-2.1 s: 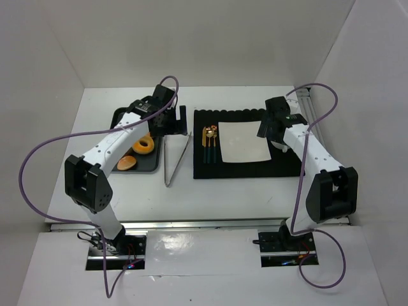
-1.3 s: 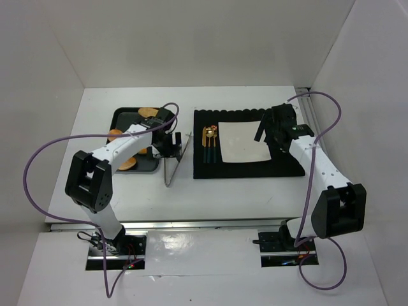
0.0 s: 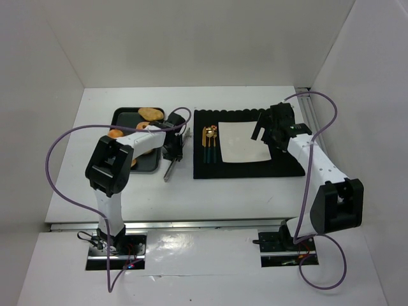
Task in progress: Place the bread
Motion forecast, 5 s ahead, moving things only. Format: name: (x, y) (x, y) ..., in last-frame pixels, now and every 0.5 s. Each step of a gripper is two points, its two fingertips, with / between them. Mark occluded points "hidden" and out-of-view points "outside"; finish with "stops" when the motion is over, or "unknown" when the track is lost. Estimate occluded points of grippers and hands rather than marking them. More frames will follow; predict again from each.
metal tongs: (177, 154) (161, 138) (125, 128) (113, 125) (108, 131) (112, 136) (113, 136) (130, 123) (198, 120) (237, 135) (221, 134)
small round bun: (115, 136) (115, 136) (115, 136) (115, 136) (115, 136) (116, 136) (116, 133) (139, 118) (217, 111) (256, 132) (251, 133)
robot's left gripper: (172, 160)/(179, 160) (166, 131)/(169, 131) (120, 132)/(130, 127) (107, 138)/(118, 132) (106, 141)/(115, 135) (108, 143)/(119, 135) (112, 144)/(117, 140) (115, 121)/(119, 118) (204, 132)/(208, 132) (232, 139)/(238, 140) (223, 136)/(234, 137)
robot's right gripper: (255, 138)/(275, 145) (253, 137)/(273, 144) (251, 136)/(271, 143) (246, 136)/(266, 143) (245, 137)/(264, 144) (244, 139)/(263, 145) (242, 140)/(261, 146) (241, 136)/(261, 142) (261, 111)/(283, 121) (275, 113)/(297, 124) (276, 115)/(298, 126)

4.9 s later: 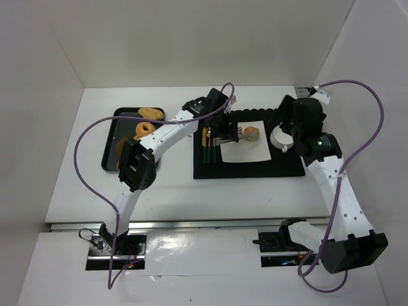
metal tongs: (235, 136) (174, 124) (137, 128) (132, 130) (133, 134) (124, 126) (183, 124) (217, 130) (216, 132) (212, 127) (189, 127)
pale orange ring-shaped bread: (146, 130) (146, 130) (146, 130) (146, 130) (146, 130) (134, 119) (199, 118) (233, 127) (232, 130) (230, 132) (230, 133)
robot's left gripper: (226, 140)/(238, 141) (175, 119)/(186, 118) (126, 141)/(136, 137) (127, 138)/(137, 133) (129, 140)/(137, 135) (123, 133)/(128, 129) (174, 116)/(180, 115) (221, 137)/(227, 137) (210, 135)/(215, 135) (208, 136)/(221, 135) (182, 125)/(193, 126)
robot's right gripper: (276, 115)/(298, 126) (272, 117)/(294, 128) (266, 118)/(286, 128) (263, 120)/(284, 130) (260, 124)/(280, 134) (260, 124)/(280, 134) (266, 118)/(286, 129) (276, 118)/(298, 130) (276, 119)/(298, 130) (275, 120)/(296, 131) (272, 120)/(293, 131)

